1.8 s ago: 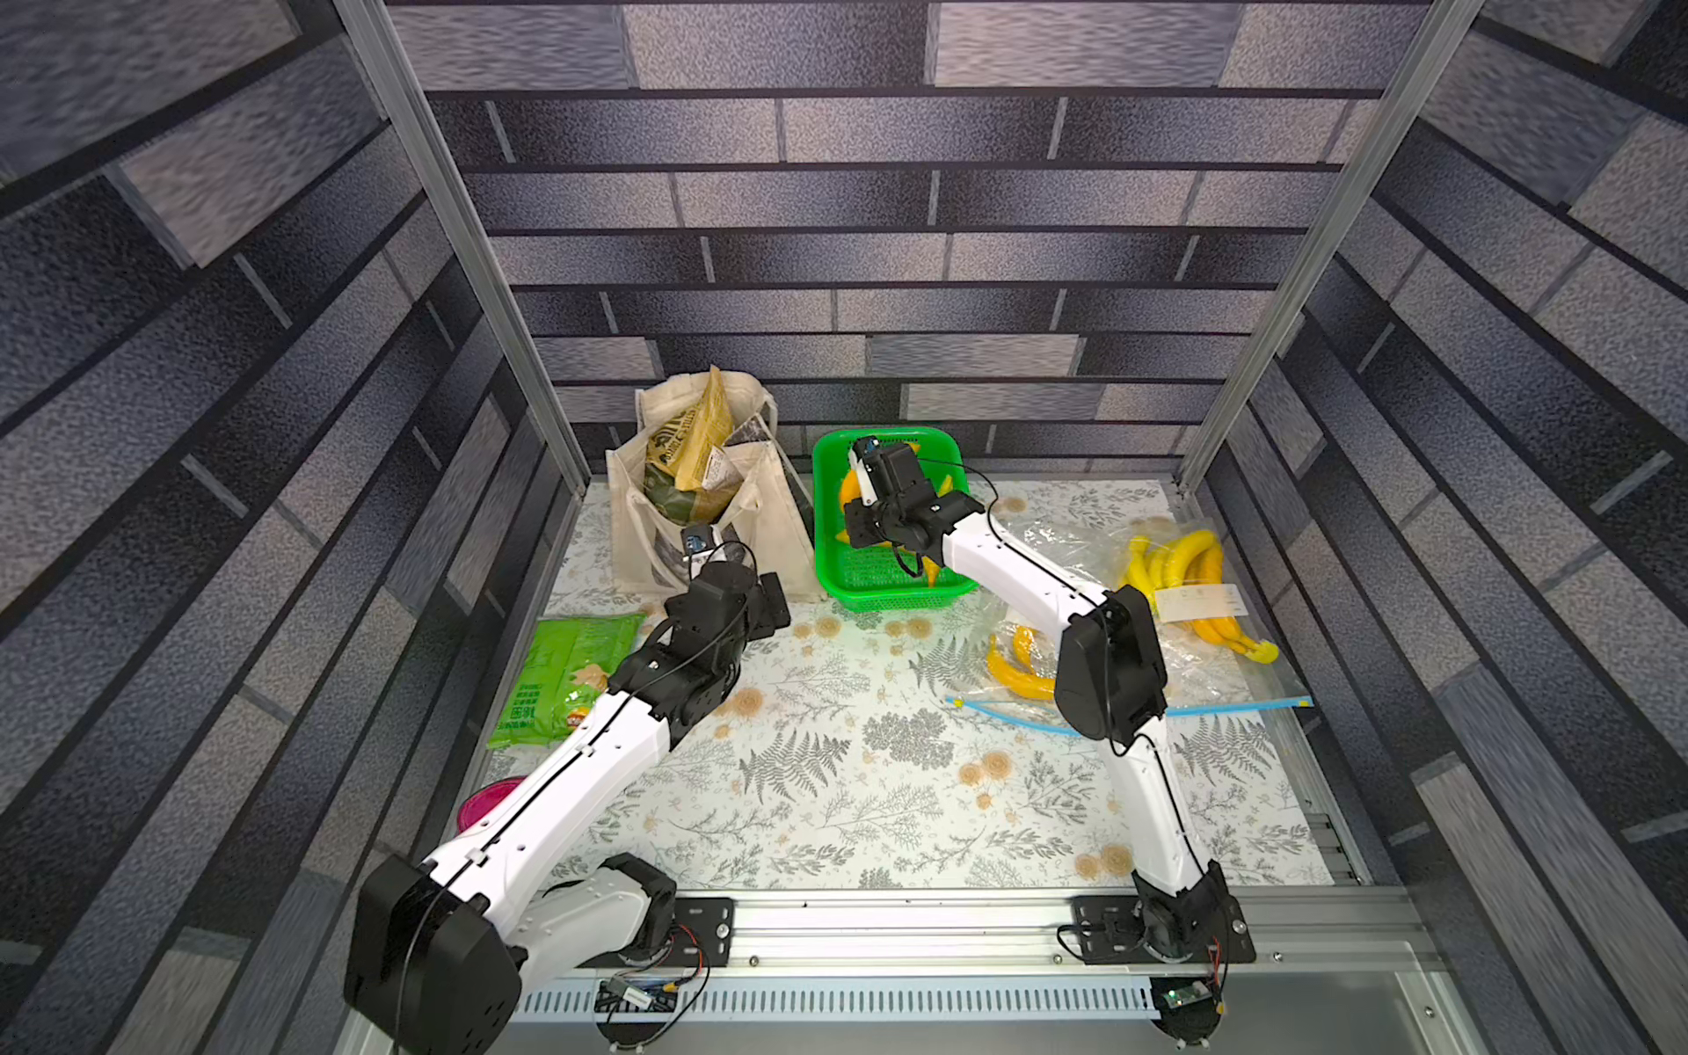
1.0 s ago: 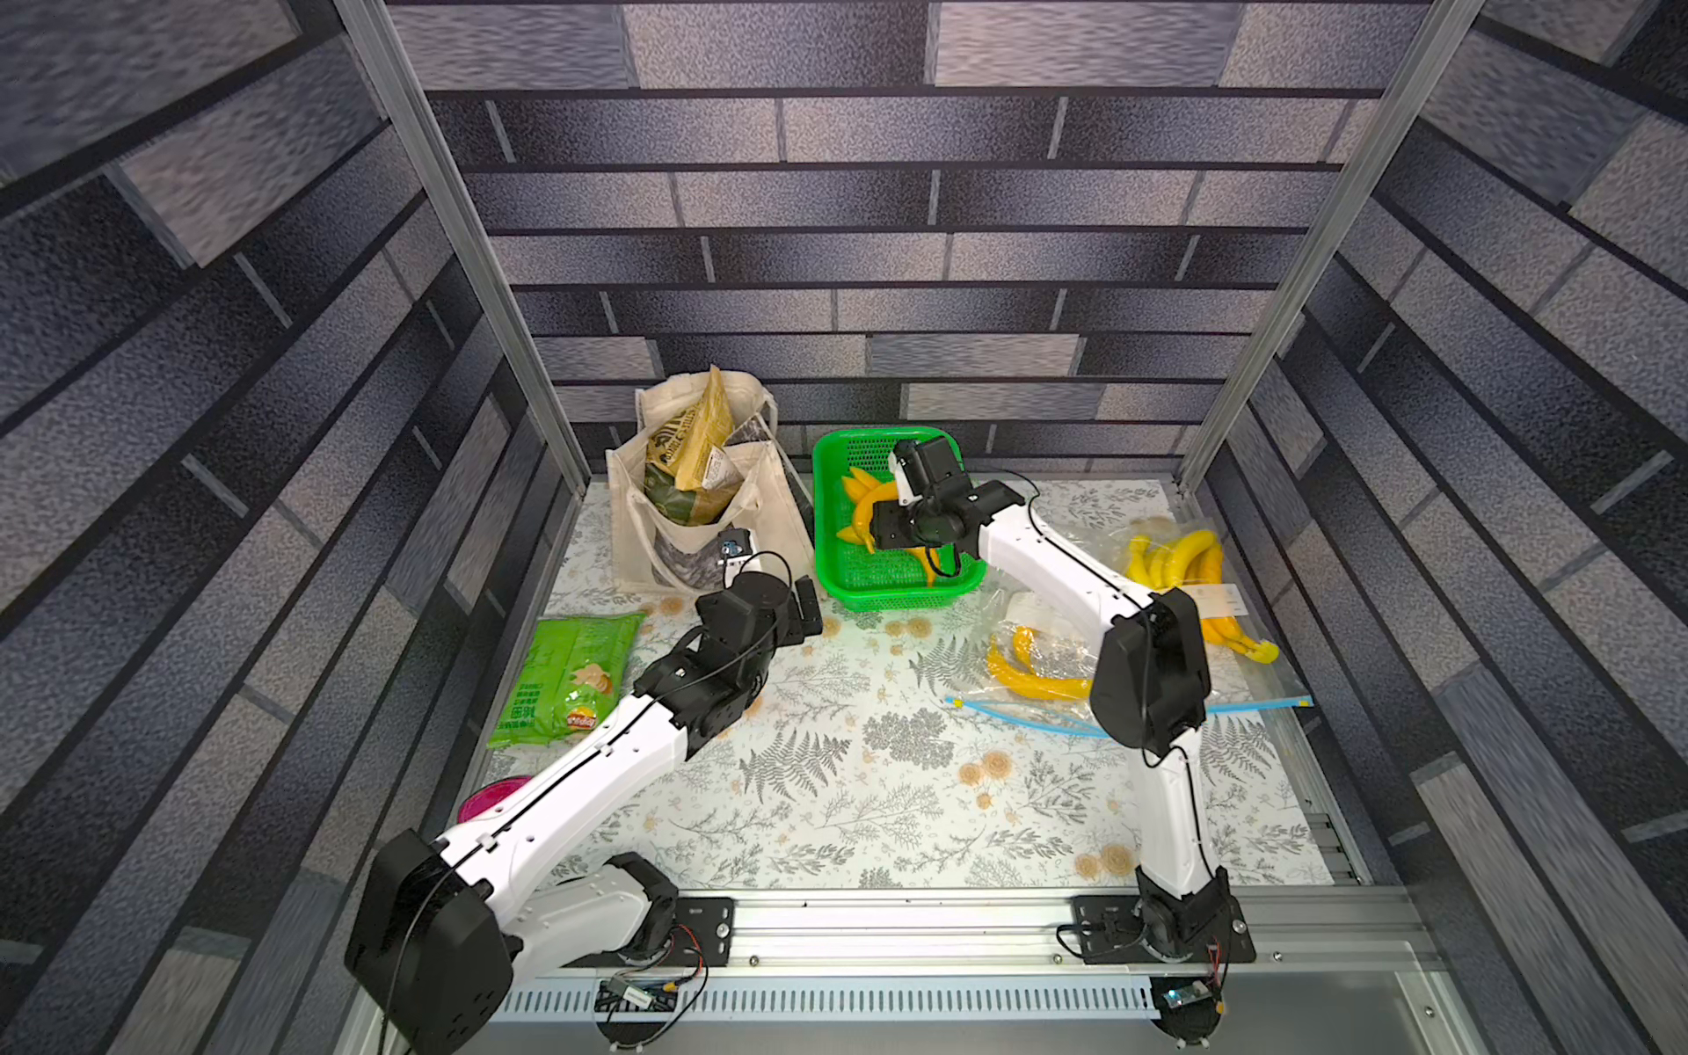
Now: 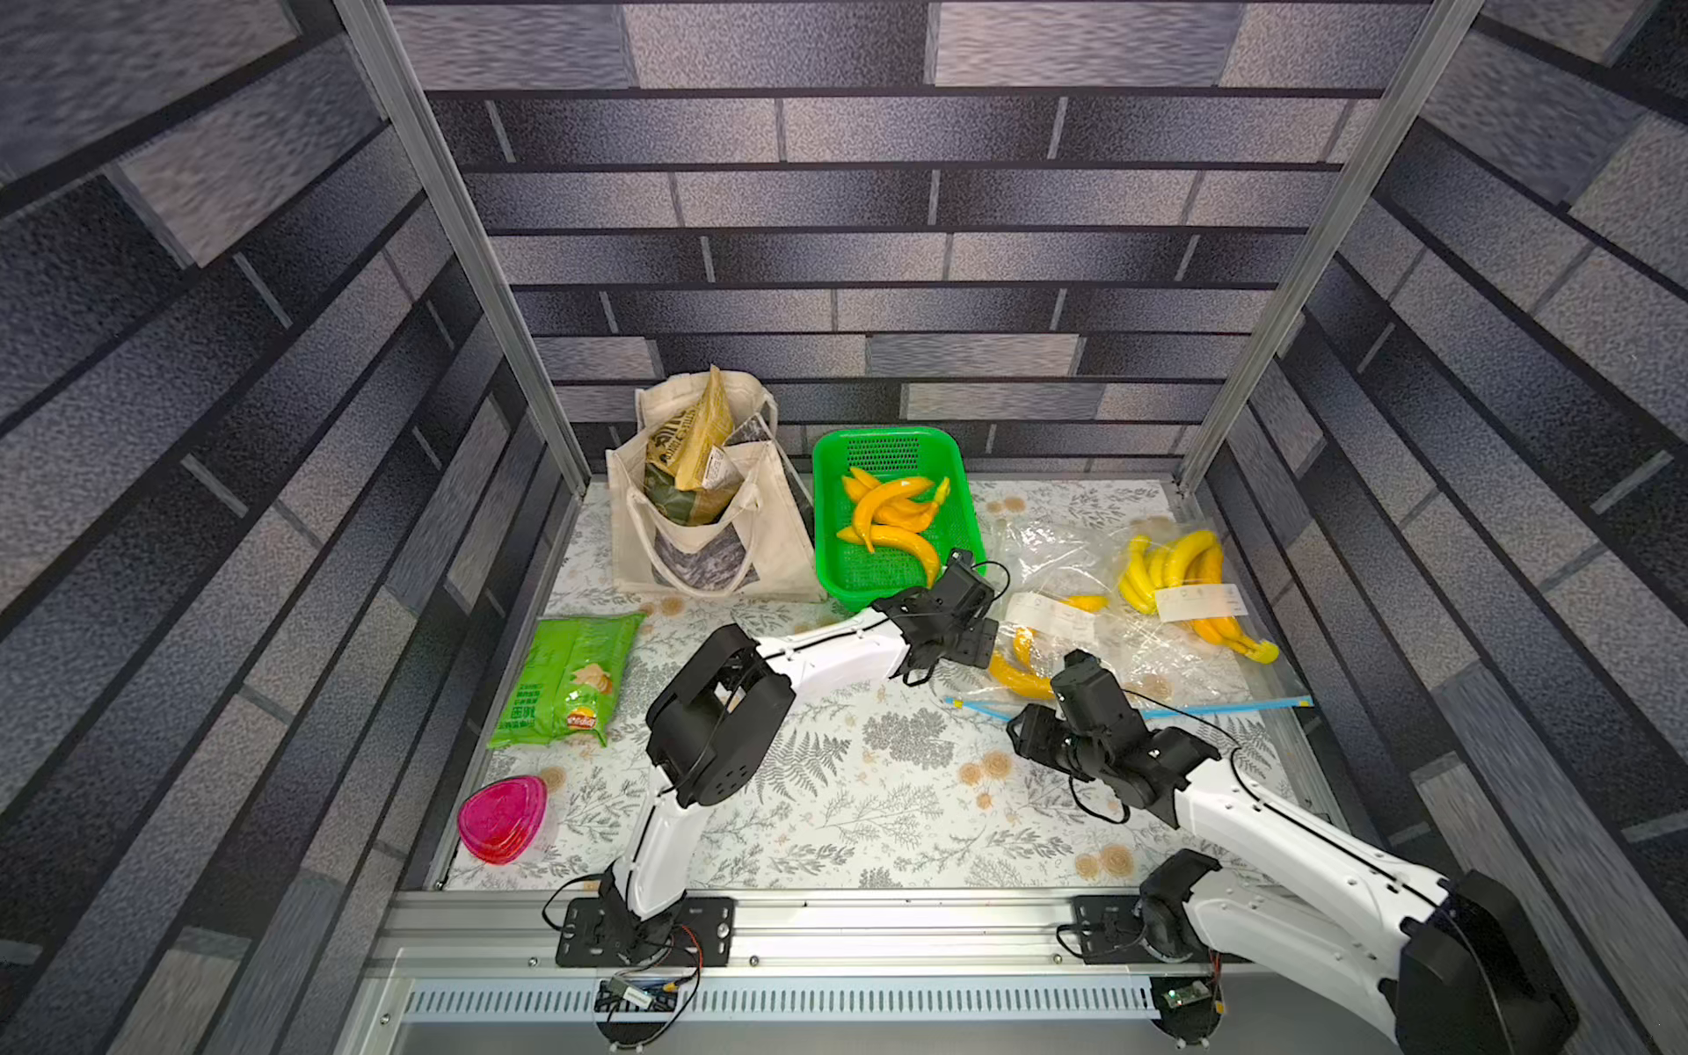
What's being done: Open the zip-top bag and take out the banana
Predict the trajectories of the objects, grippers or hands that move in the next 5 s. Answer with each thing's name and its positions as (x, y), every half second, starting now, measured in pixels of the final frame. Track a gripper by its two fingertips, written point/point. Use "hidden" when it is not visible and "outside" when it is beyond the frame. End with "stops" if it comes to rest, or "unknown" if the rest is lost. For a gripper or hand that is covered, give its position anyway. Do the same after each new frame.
left gripper: (989, 628)/(992, 659) (1001, 634)/(998, 662) (1013, 641)/(1005, 665) (1017, 642)/(1009, 663) (1010, 636)/(1005, 657) (1013, 636)/(1008, 657) (1018, 638)/(1012, 659) stops
right gripper: (1016, 738)/(1026, 709) (1016, 724)/(1029, 696) (1016, 709)/(1031, 683) (1015, 703)/(1033, 676) (1029, 723)/(1042, 694) (1024, 711)/(1039, 684) (1023, 701)/(1040, 675) (1030, 694)/(1047, 667) (1036, 686)/(1055, 660) stops

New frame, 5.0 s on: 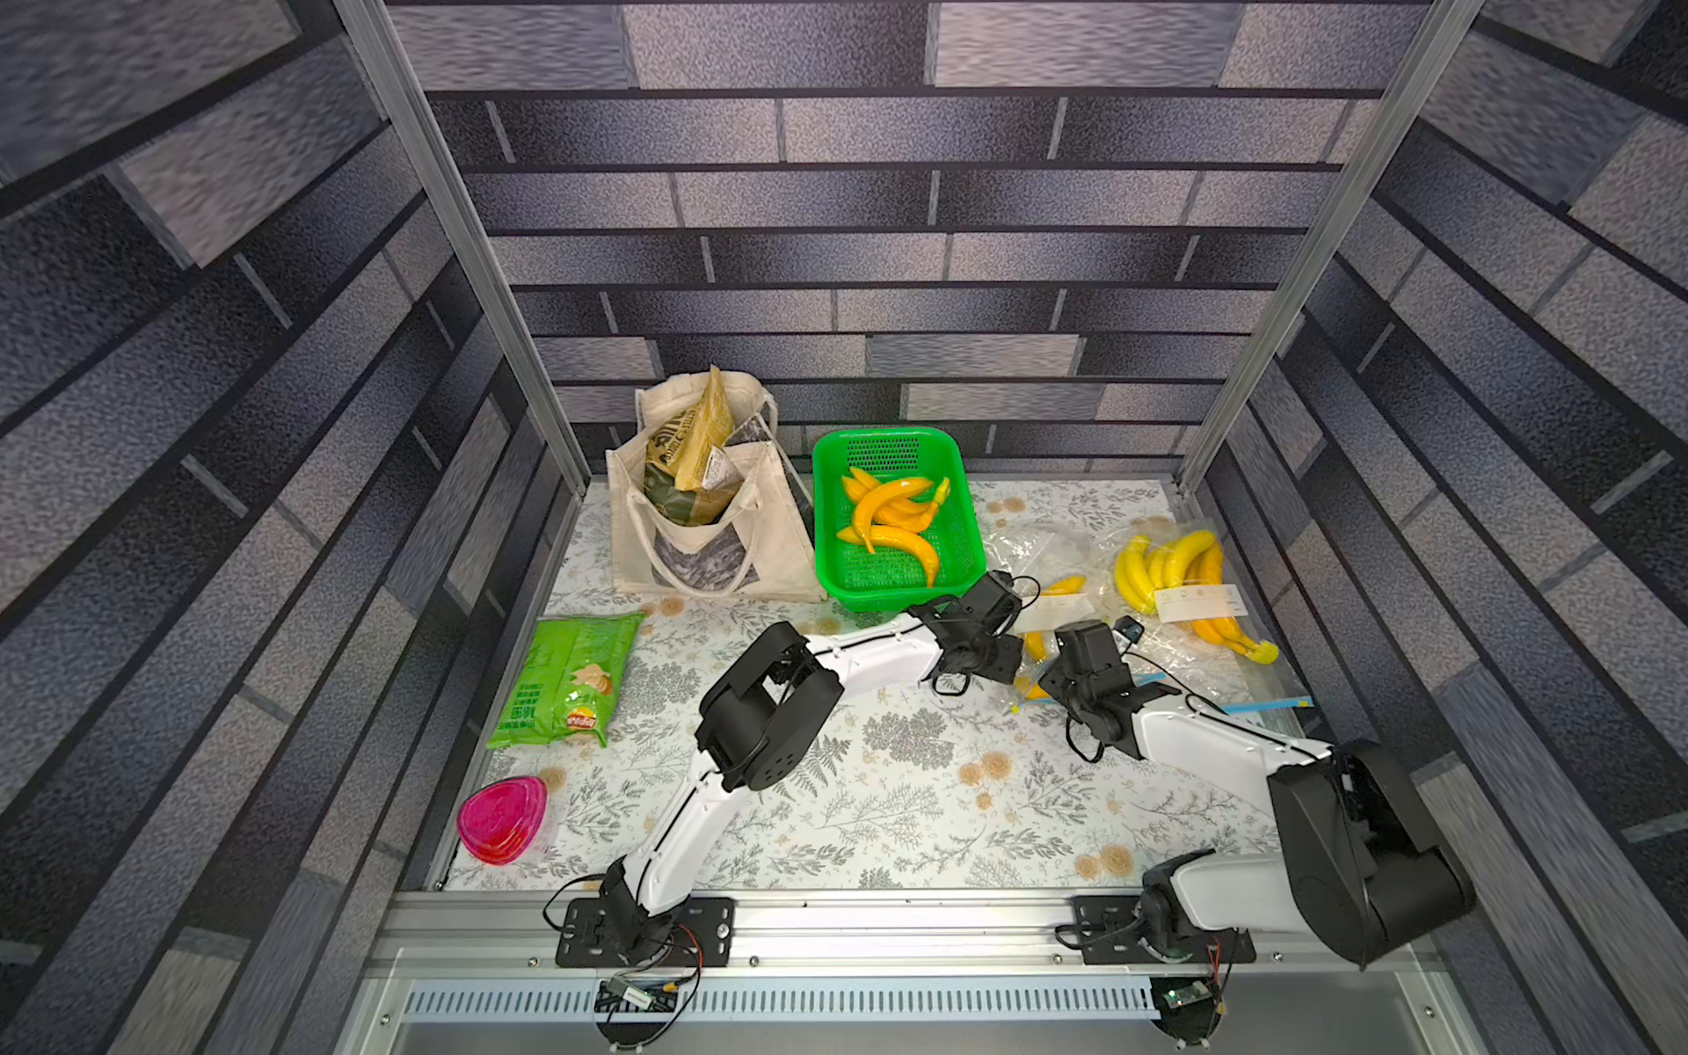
long yellow banana: (1063, 673) (1068, 686) (1078, 691) (1083, 707) (1077, 731) (1064, 749) (1059, 763) (1060, 791) (1060, 779) (1019, 686) (937, 546)
left gripper: (1026, 646)/(1018, 670) (1031, 625)/(1026, 646) (1039, 625)/(1032, 646) (1043, 621)/(1035, 642) (1047, 614)/(1039, 635) (1049, 600)/(1041, 621) (1040, 595)/(1032, 617) (1030, 621)/(1021, 646) (1010, 635)/(1000, 663) (926, 620)/(926, 648) (794, 602)/(819, 620)
right gripper: (1045, 686)/(1063, 662) (1050, 699)/(1065, 678) (1061, 708)/(1077, 689) (1069, 724)/(1085, 706) (1068, 744)/(1085, 726) (1060, 759)/(1079, 741) (1055, 772)/(1075, 753) (1054, 797)/(1076, 779) (1055, 787)/(1076, 771) (1013, 698)/(1034, 682) (928, 552)/(947, 541)

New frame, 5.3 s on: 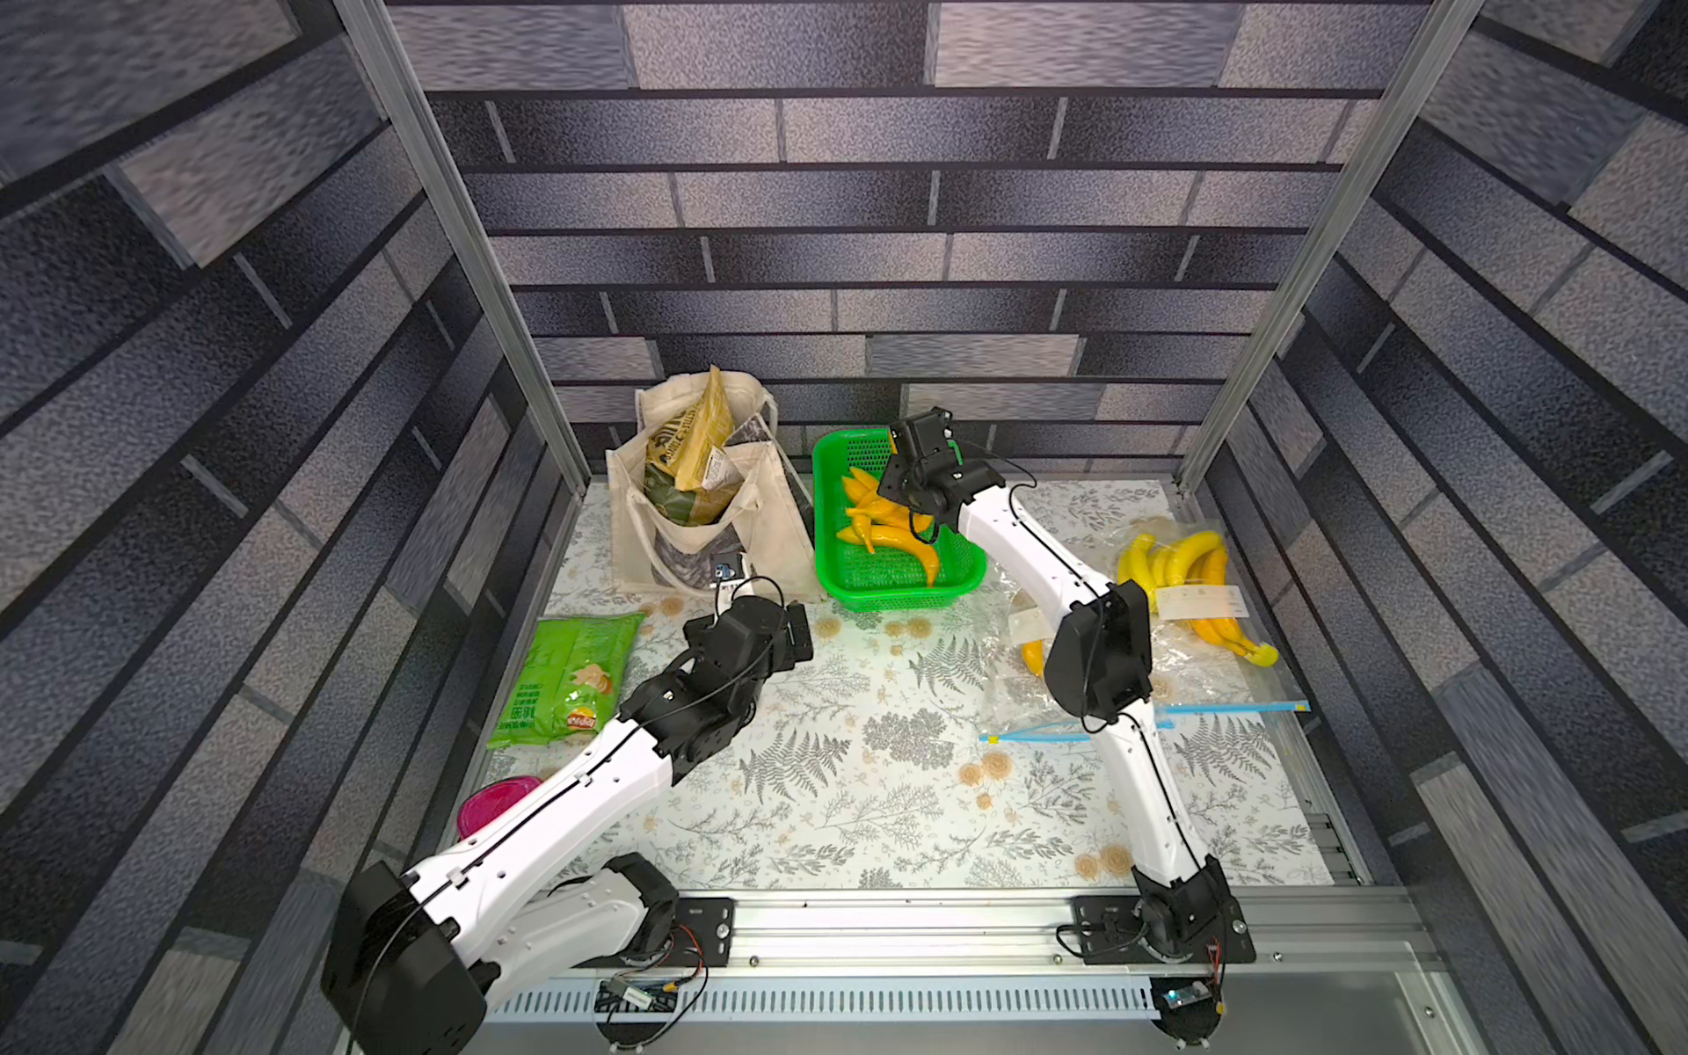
long yellow banana: (907, 504) (899, 535) (907, 551) stops
curved yellow banana: (1045, 622) (1045, 622) (1045, 622) (1045, 622) (1045, 622) (1043, 616) (1042, 609) (1042, 602) (1042, 594) stops
left gripper: (783, 612)/(810, 628) (752, 601)/(778, 620) (847, 596)/(870, 617) (997, 607)/(989, 641) (1031, 612)/(1021, 644) (1028, 616)/(1019, 644) (1025, 621)/(1016, 644) (1023, 621)/(1016, 642) (1022, 620)/(1014, 641) (1021, 618)/(1013, 639) (1030, 602)/(1022, 625)
right gripper: (891, 501)/(913, 498) (883, 509)/(910, 520) (952, 527)/(965, 491) (1047, 704)/(1060, 670) (1058, 760)/(1071, 728) (1042, 730)/(1057, 699) (1027, 700)/(1042, 671) (1024, 673)/(1041, 644) (1034, 657)/(1052, 630) stops

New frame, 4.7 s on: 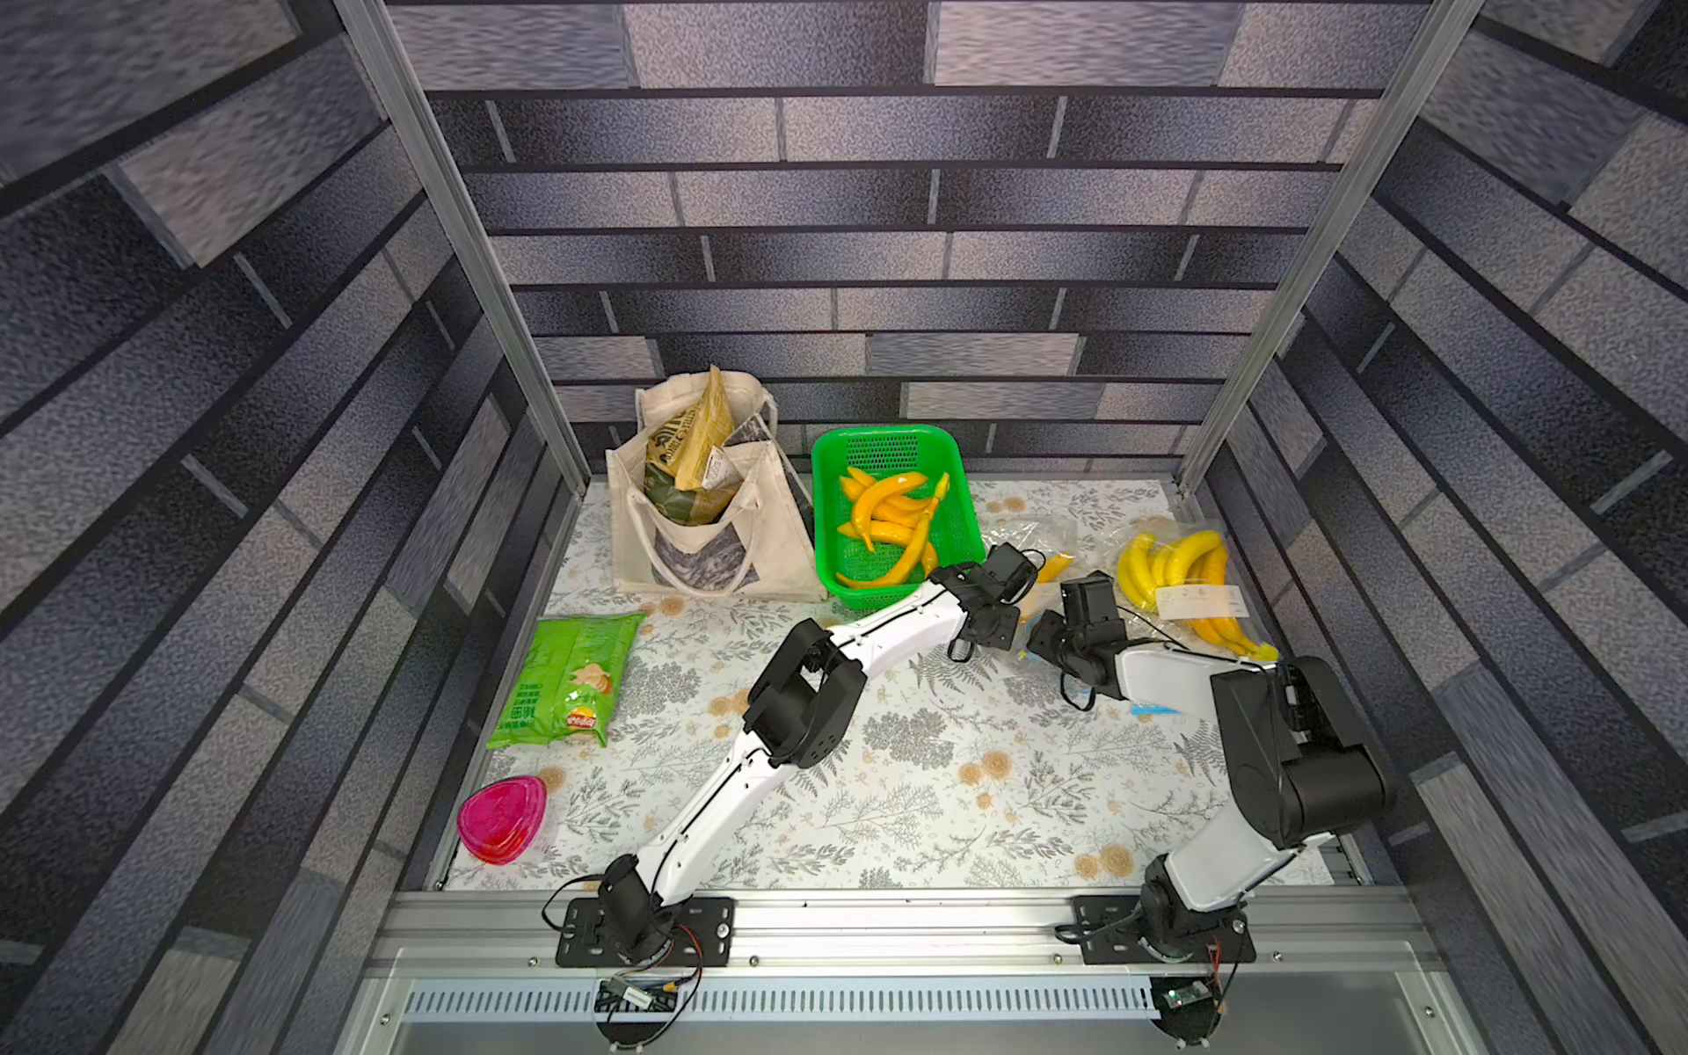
curved yellow banana: (1039, 586) (1039, 587) (1039, 588) (1039, 588) (1045, 590) (1049, 591) (1051, 598) (1052, 608) (1062, 630) (1073, 653) (1079, 662)
clear zip-top bag: (1068, 604) (1068, 606) (1068, 609) (1068, 607) (1070, 607) (1069, 607) (1066, 609) (1064, 613) (1066, 626) (1071, 642) (1076, 651)
left gripper: (1021, 617)/(1013, 638) (1036, 592)/(1028, 616) (1052, 567)/(1044, 593) (1053, 574)/(1043, 601) (1050, 588)/(1040, 615) (1050, 591)/(1039, 617) (1049, 595)/(1038, 620) (1048, 599)/(1037, 624) (1052, 599)/(1041, 625) (1054, 606)/(1041, 635) (1044, 627)/(1033, 654)
right gripper: (1031, 644)/(1050, 617) (1042, 657)/(1062, 630) (1053, 670)/(1074, 644) (1059, 675)/(1080, 648) (1058, 660)/(1079, 634) (1041, 655)/(1062, 628) (1031, 656)/(1051, 631) (1024, 658)/(1043, 634) (1030, 678)/(1047, 654) (1042, 704)/(1058, 679) (1050, 721)/(1065, 694)

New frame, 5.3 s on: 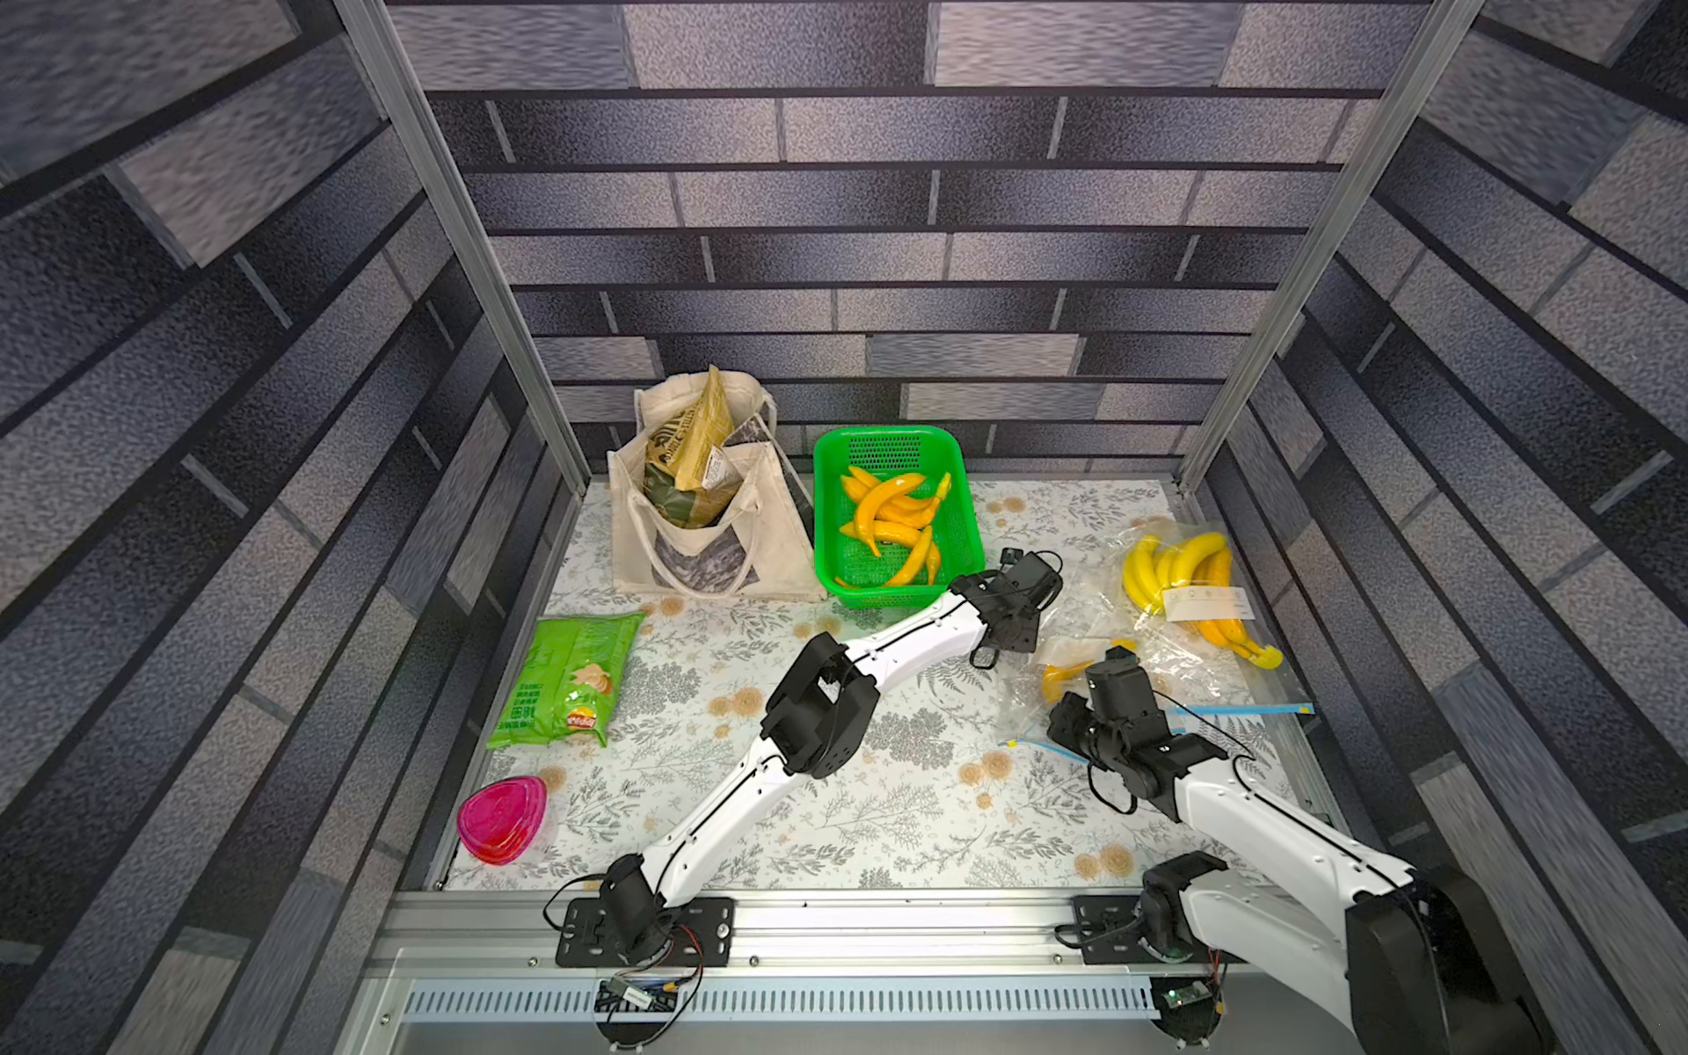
curved yellow banana: (1079, 662) (1064, 670) (1054, 670) (1052, 668) (1049, 671) (1032, 687) (999, 713) (992, 678) (968, 617) (905, 525) (868, 533)
clear zip-top bag: (1076, 651) (1062, 626) (1060, 616) (1060, 615) (1064, 615) (1070, 615) (1071, 615) (1064, 623) stops
left gripper: (1039, 622)/(1031, 644) (1050, 564)/(1042, 585) (1040, 549)/(1032, 570) (1039, 549)/(1031, 570) (1048, 552)/(1040, 573) (1052, 554)/(1044, 575) (1055, 554)/(1047, 575) (1058, 522)/(1047, 556) (963, 517)/(952, 557) (818, 564)/(834, 599) (802, 572)/(823, 601)
right gripper: (1050, 723)/(1065, 696) (1041, 731)/(1057, 705) (1027, 758)/(1045, 728) (1023, 723)/(1044, 693) (1013, 706)/(1034, 685) (1003, 727)/(1022, 710) (978, 770)/(999, 754) (972, 738)/(995, 724) (949, 675)/(971, 665) (894, 562)/(915, 551) (865, 557)/(873, 533)

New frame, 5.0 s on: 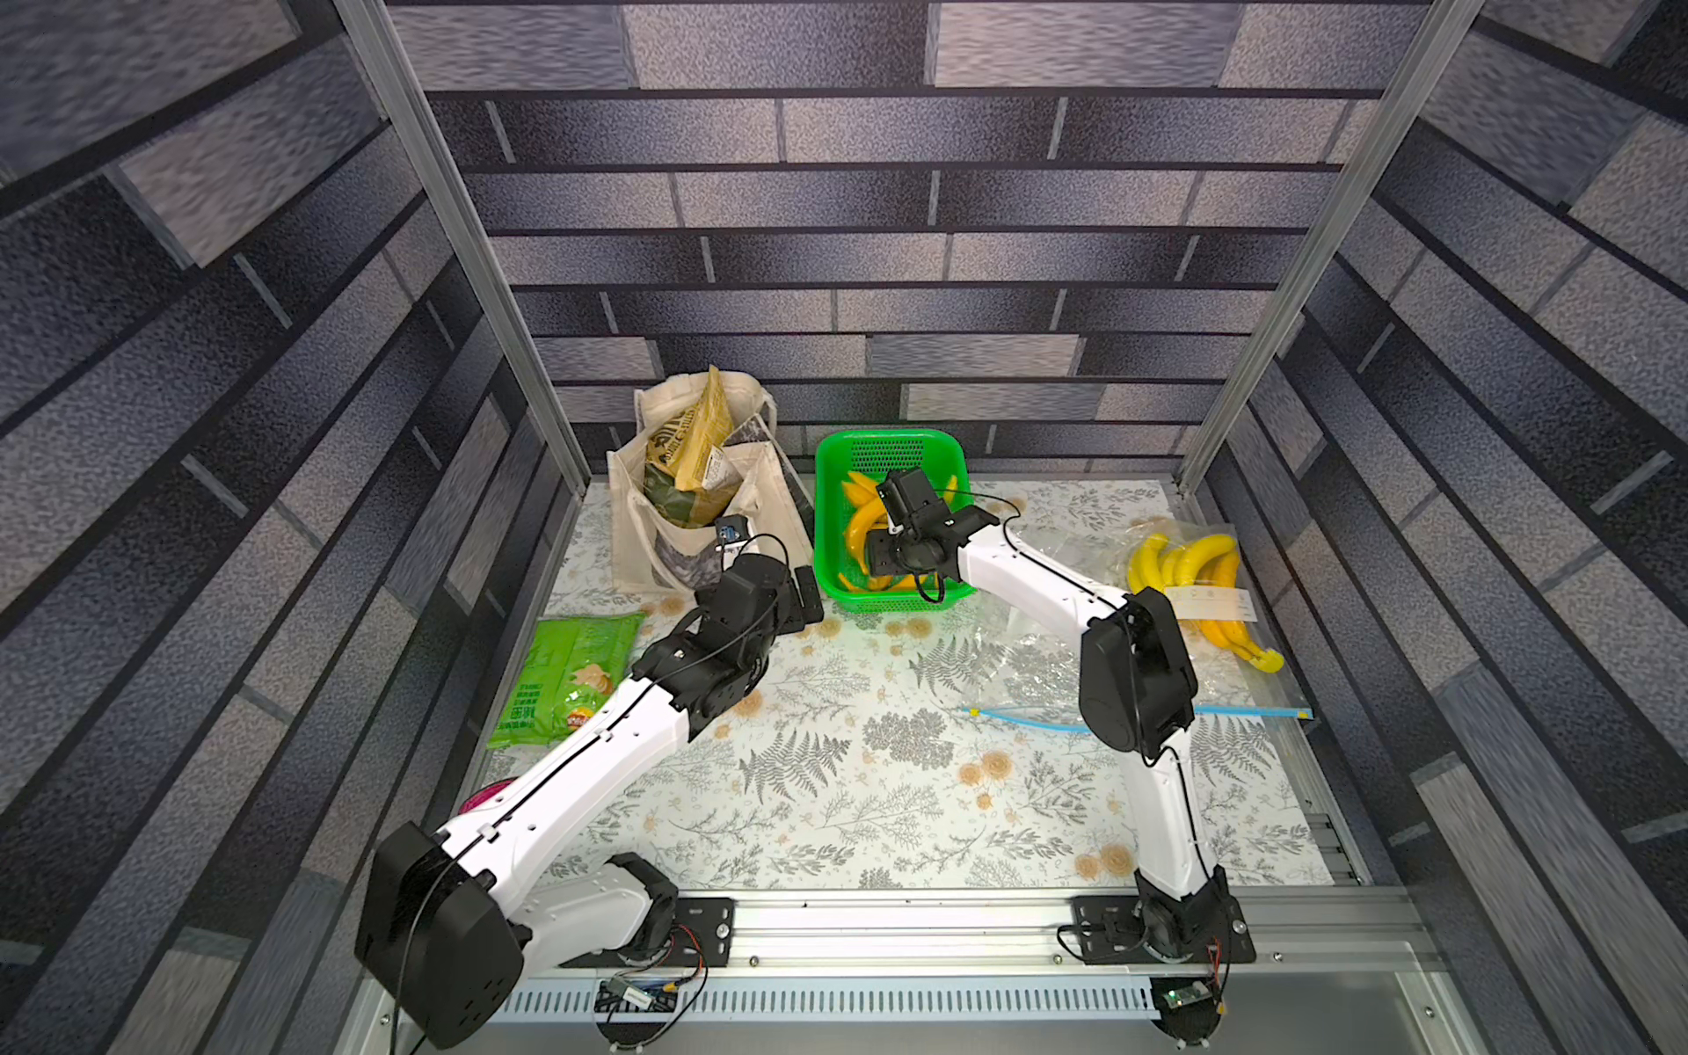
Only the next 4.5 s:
zip-top bag with banana bunch: (1205, 620) (1205, 620) (1205, 620) (1203, 618) (1201, 615) (1198, 617) (1203, 630) (1167, 664) (1078, 677) (1063, 683)
left gripper: (802, 572)/(823, 601) (902, 621)/(904, 658) (980, 679)/(965, 718) (980, 685)/(964, 726) (977, 688)/(961, 730) (976, 688)/(960, 731) (976, 688)/(960, 731) (976, 681)/(961, 723) (973, 662)/(961, 702) (1026, 638)/(1008, 675)
right gripper: (865, 557)/(873, 533) (1006, 613)/(1022, 582) (1084, 650)/(1105, 618) (1099, 636)/(1122, 607) (1113, 620)/(1136, 594) (1121, 624)/(1139, 603) (1145, 628)/(1163, 607) (1108, 617)/(1126, 596) (1029, 641)/(1045, 616) (1094, 683)/(1116, 651)

